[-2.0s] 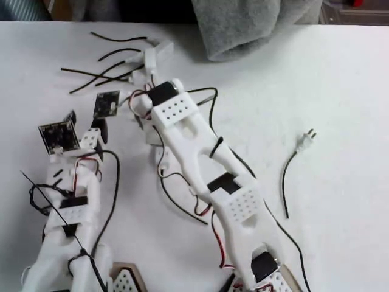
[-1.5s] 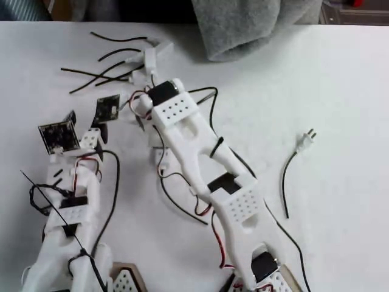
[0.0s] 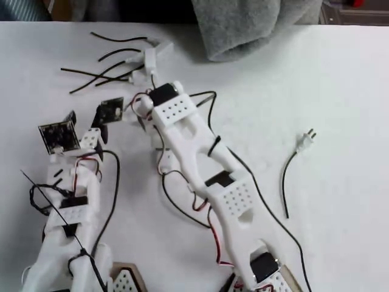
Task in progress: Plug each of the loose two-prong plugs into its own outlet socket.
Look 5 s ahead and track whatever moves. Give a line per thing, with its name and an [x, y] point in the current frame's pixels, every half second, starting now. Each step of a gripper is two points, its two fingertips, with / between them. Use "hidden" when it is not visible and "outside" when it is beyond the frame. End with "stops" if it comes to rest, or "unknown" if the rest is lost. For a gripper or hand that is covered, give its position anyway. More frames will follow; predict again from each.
white outlet socket with black cord: [164, 160] [159, 157] [159, 157] [159, 157] [159, 157] [159, 157] [158, 148] [153, 127] hidden [109, 86] [109, 85]
white two-prong plug with black cord: [167, 141] [164, 139] [164, 139] [164, 139] [164, 139] [165, 139] [164, 131] [162, 109] hidden [110, 68] [107, 69]
white outlet socket with black cord: [150, 61] [150, 61] hidden [150, 60] [150, 60] [150, 60] [149, 57] [146, 54] [142, 52] stops
left gripper: [73, 110]/[99, 106] [74, 111]/[100, 107] [91, 118]/[116, 117] [129, 130]/[152, 140] [142, 147]/[165, 162] [147, 153]/[171, 166] [149, 146]/[171, 157] [146, 125]/[167, 134] [108, 75]/[126, 78] [100, 86]/[119, 89] [85, 100]/[107, 100]
right gripper: [161, 143]/[174, 138] [158, 122]/[180, 110] [195, 111]/[217, 100] [273, 125]/[297, 126] [301, 139]/[325, 145] [302, 144]/[326, 151] [307, 145]/[330, 153] [320, 147]/[342, 157] [323, 147]/[345, 156] [327, 159]/[348, 170] [325, 161]/[346, 172]

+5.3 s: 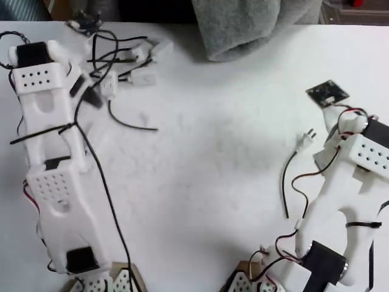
white outlet socket with black cord: [96, 137] [96, 137] hidden hidden hidden hidden [182, 184] [175, 181] [159, 169] [151, 163] [151, 163]
left gripper: [76, 108]/[100, 107] [62, 156]/[84, 156] [78, 149]/[100, 152] [82, 141]/[99, 147] [101, 145]/[115, 154] [145, 166]/[156, 179] [172, 180]/[183, 199] [159, 173]/[173, 192] [129, 156]/[148, 168] [105, 150]/[130, 162] [94, 156]/[121, 160]
right gripper: [324, 162]/[345, 173] [316, 162]/[338, 172] [316, 162]/[338, 172] [322, 163]/[344, 174] [326, 165]/[348, 176] [328, 166]/[349, 177] [330, 168]/[351, 179] [331, 168]/[352, 179] [331, 167]/[352, 178] [305, 153]/[327, 159] [290, 142]/[312, 146]

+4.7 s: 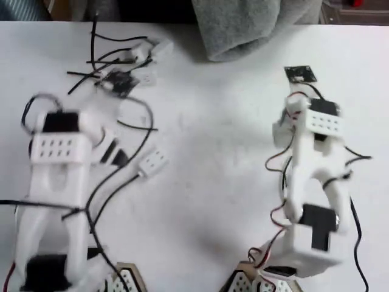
left gripper: [98, 152]/[126, 164] [92, 156]/[120, 157] [92, 152]/[120, 153] stops
right gripper: [288, 144]/[311, 146] [291, 140]/[312, 144] [291, 132]/[311, 137] [290, 129]/[311, 133] [294, 132]/[314, 138] [298, 136]/[318, 144] [300, 136]/[319, 144] [300, 134]/[319, 142] [291, 133]/[313, 141] [298, 136]/[318, 144] [299, 137]/[316, 145]

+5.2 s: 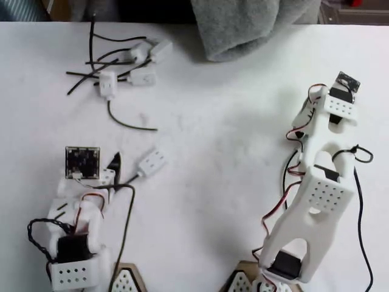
white two-prong plug with black cord: [304, 144] [305, 144] [306, 144] [307, 144] [307, 144] [307, 144] hidden hidden hidden [201, 102] [202, 108]
left gripper: [90, 151]/[119, 151] [90, 151]/[119, 151] [90, 151]/[119, 151] [90, 151]/[119, 151] [90, 151]/[119, 151] [90, 151]/[119, 151] [90, 152]/[118, 152] [89, 152]/[118, 152] [90, 152]/[118, 152] [90, 151]/[119, 151] [87, 144]/[118, 145]
right gripper: [300, 137]/[315, 145] [300, 139]/[315, 147] [301, 141]/[315, 148] [301, 143]/[314, 149] [301, 142]/[314, 148] [301, 141]/[314, 147] [296, 111]/[310, 115] [288, 73]/[302, 75] [236, 84]/[251, 81] [194, 96]/[209, 88] [193, 106]/[207, 98]

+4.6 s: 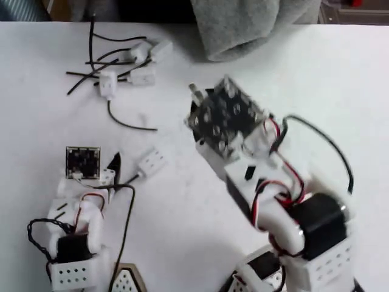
white two-prong plug with black cord: [201, 102] [202, 110] [198, 119] [191, 116] [182, 127] [189, 136] [188, 138] [188, 139] [188, 139] [189, 137] [188, 132]
left gripper: [90, 151]/[119, 151] [86, 142]/[117, 144] [112, 111]/[148, 116] [136, 108]/[177, 122] [148, 114]/[187, 130] [151, 114]/[186, 133] [145, 112]/[181, 128] [143, 112]/[179, 127] [143, 113]/[179, 127] [142, 113]/[178, 126] [140, 113]/[176, 125]
right gripper: [194, 99]/[208, 89] [193, 108]/[206, 100] [189, 117]/[201, 110] [183, 116]/[195, 108] [173, 127]/[185, 119] [180, 136]/[191, 127] [179, 139]/[191, 131] [180, 140]/[191, 132] [181, 141]/[192, 132] [182, 140]/[192, 131] [181, 137]/[192, 127]

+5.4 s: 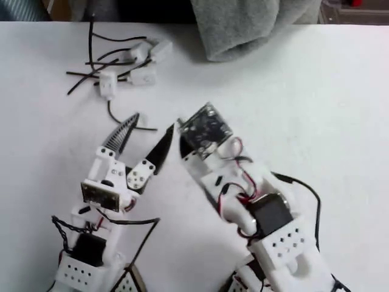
white two-prong plug with black cord: [187, 128] [184, 138] [181, 148] hidden hidden hidden [159, 116] [158, 124] [155, 136] stops
left gripper: [138, 113]/[174, 123] [136, 112]/[172, 122] [134, 111]/[171, 121] [125, 110]/[161, 118] [109, 110]/[145, 114] [95, 113]/[129, 116] [80, 117]/[113, 119] [74, 119]/[107, 120] stops
right gripper: [181, 135]/[191, 125] [177, 142]/[187, 133] [174, 150]/[183, 140] [186, 140]/[196, 132] [208, 118]/[219, 112] [191, 116]/[201, 109] [164, 121]/[173, 111] [152, 131]/[161, 120] [151, 141]/[160, 131] stops

